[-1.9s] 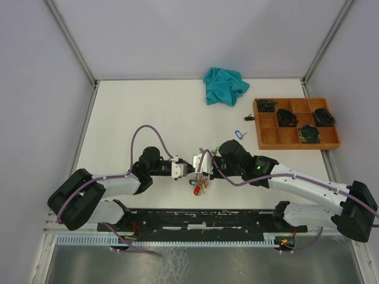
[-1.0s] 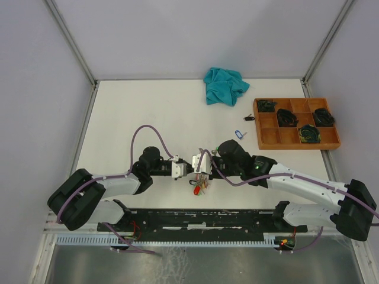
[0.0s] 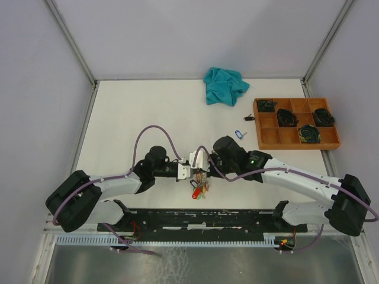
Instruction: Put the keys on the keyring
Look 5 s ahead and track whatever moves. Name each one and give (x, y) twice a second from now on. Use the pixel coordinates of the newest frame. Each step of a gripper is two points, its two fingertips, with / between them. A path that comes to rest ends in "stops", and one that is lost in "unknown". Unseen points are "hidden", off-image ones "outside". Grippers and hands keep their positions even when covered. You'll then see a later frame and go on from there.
large keyring with tagged keys: (200, 179) (200, 180) (200, 174) (201, 169) (202, 162) (202, 162) (202, 161) (202, 161) (202, 161) (202, 163) (202, 164)
robot's left gripper: (202, 172)/(202, 172) (201, 172)/(201, 172) (200, 167)/(200, 167) (200, 164)/(200, 164) (201, 160)/(201, 160) stops
robot's right gripper: (204, 171)/(204, 171) (202, 170)/(202, 170) (204, 169)/(204, 169) (206, 167)/(206, 166) (209, 166)/(210, 162) (205, 162)/(207, 158) (204, 163)/(205, 159) stops

